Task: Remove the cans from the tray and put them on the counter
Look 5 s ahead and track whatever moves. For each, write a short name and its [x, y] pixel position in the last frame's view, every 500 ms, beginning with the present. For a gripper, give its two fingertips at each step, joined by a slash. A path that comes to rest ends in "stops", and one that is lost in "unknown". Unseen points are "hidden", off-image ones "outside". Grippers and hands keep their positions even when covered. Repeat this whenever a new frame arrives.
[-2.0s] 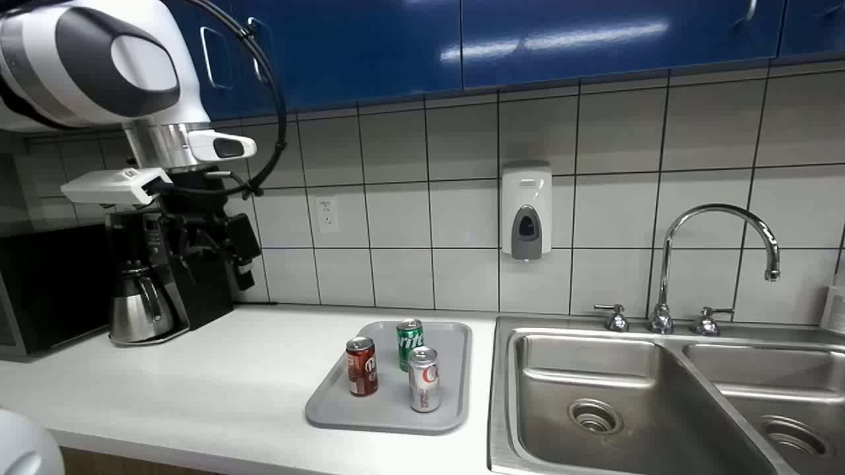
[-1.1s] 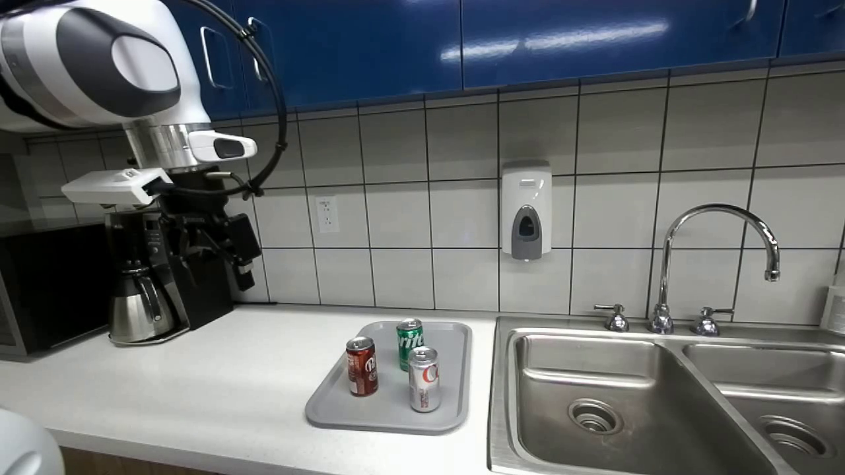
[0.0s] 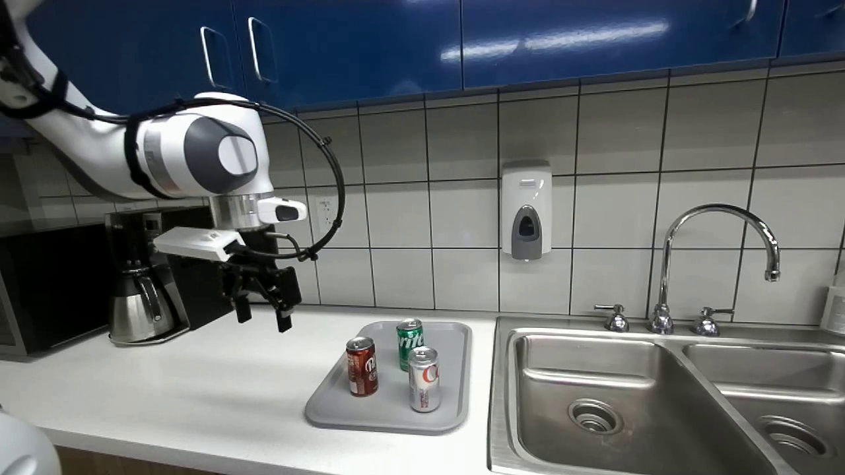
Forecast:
red Dr Pepper can: [362, 367] [362, 367] [362, 367] [362, 367] [362, 367] [362, 367] [362, 367] [361, 367] [355, 361] [322, 332] [294, 335]
gripper: [286, 328]/[246, 321] [332, 331]/[294, 327] [364, 332]/[326, 331] [373, 335]/[338, 333] [378, 341]/[343, 338] [375, 350]/[340, 348] [379, 358]/[344, 355] [378, 363]/[345, 361] [372, 361]/[349, 359] [339, 328]/[316, 327] [305, 331]/[281, 331]

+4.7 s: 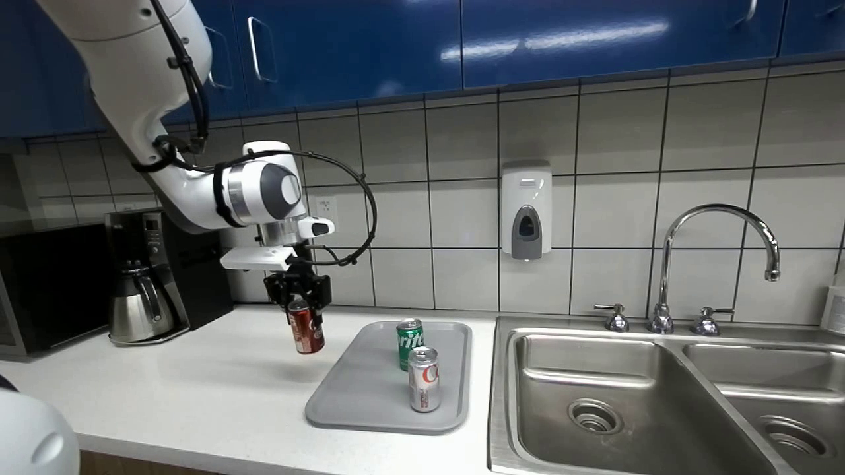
red Dr Pepper can: [305, 326] [284, 343] [280, 356] [278, 368] [276, 375] stops
gripper: [319, 324]/[295, 323] [298, 341]/[273, 341] [291, 364]/[267, 363] [291, 371]/[263, 370] [294, 360]/[258, 358] [304, 319]/[268, 317] [354, 302]/[317, 300] [401, 300]/[364, 299] [426, 308]/[390, 307] [431, 319]/[397, 318] [430, 329]/[395, 328]

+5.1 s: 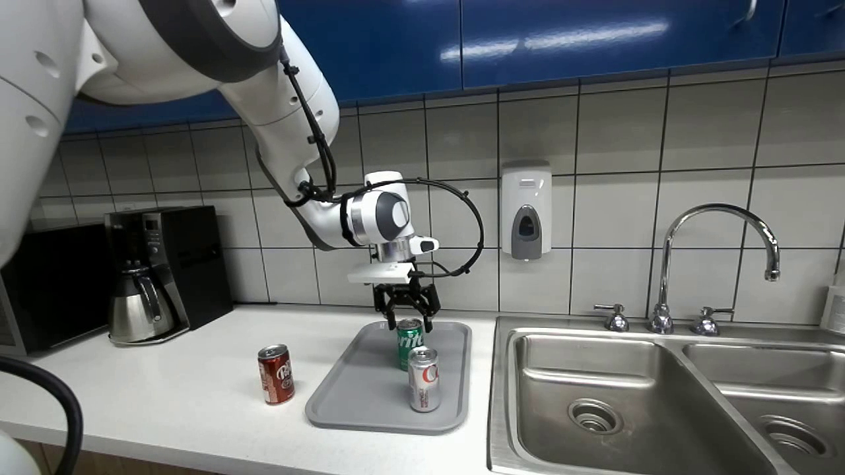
green 7UP can: [411, 344] [411, 344] [411, 344] [411, 344] [411, 343] [401, 339] [373, 328] [345, 316] [326, 321] [321, 333] [321, 339]
gripper: [429, 331]/[395, 330] [424, 341]/[390, 339] [425, 347]/[390, 346] [427, 343]/[393, 342] [423, 346]/[400, 345] [422, 341]/[399, 340] [399, 318]/[375, 317] [358, 313]/[334, 313] [334, 320]/[312, 320] [331, 334]/[310, 333] [329, 340]/[308, 339]

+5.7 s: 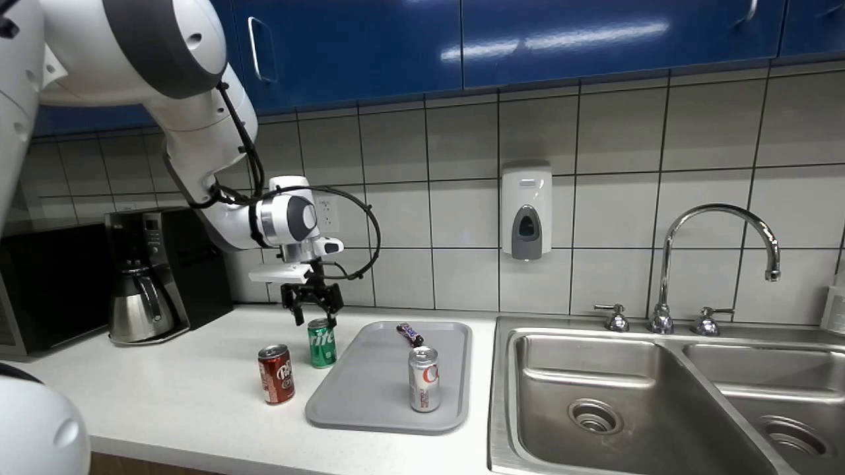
gripper: [333, 327]/[302, 325] [328, 294]/[295, 294] [343, 294]/[310, 294] [377, 303]/[342, 302] [425, 321]/[386, 319] [458, 353]/[417, 350] [457, 353]/[417, 350] [448, 344]/[408, 343] [442, 346]/[403, 345] [441, 352]/[403, 351] [441, 360]/[402, 359]

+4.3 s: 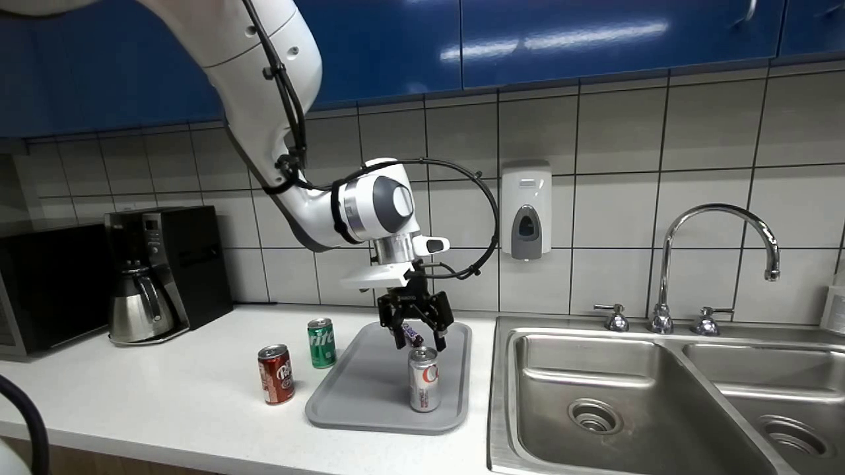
silver Diet Coke can: [424, 380] [424, 380] [424, 380] [424, 380] [424, 380] [424, 380] [422, 379] [418, 377] [409, 365] [402, 361] [399, 367]
gripper: [442, 349]/[403, 348] [441, 357]/[402, 356] [439, 367]/[401, 365] [441, 371]/[402, 369] [444, 371]/[406, 368] [443, 370]/[405, 366] [440, 373]/[407, 369] [434, 375]/[409, 371] [423, 364]/[399, 358] [417, 357]/[392, 350] [416, 365]/[390, 358]

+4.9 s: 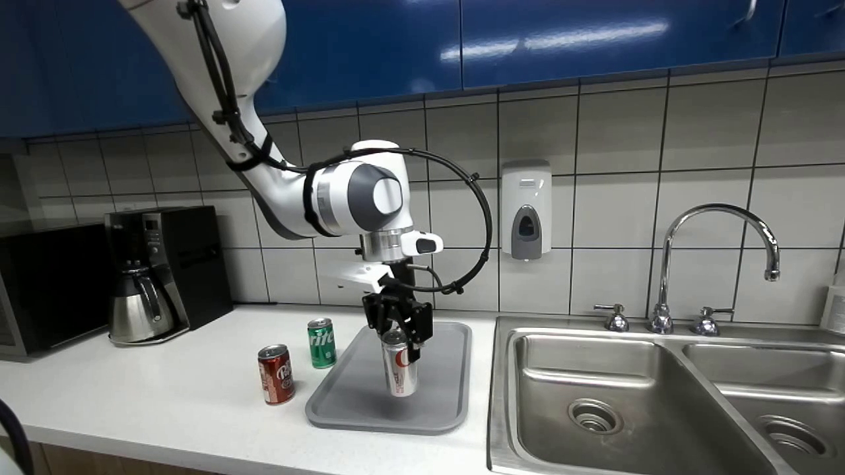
silver Diet Coke can: [399, 363] [401, 378] [403, 394] [406, 411] [403, 420] [401, 424] [402, 426] [403, 427] [404, 429] stops
gripper: [415, 361]/[390, 354] [417, 377]/[390, 368] [420, 391]/[393, 381] [424, 409]/[395, 398] [420, 417]/[391, 406] [419, 421]/[390, 409] [416, 424]/[387, 412] [418, 426]/[389, 415] [422, 426]/[393, 416] stops

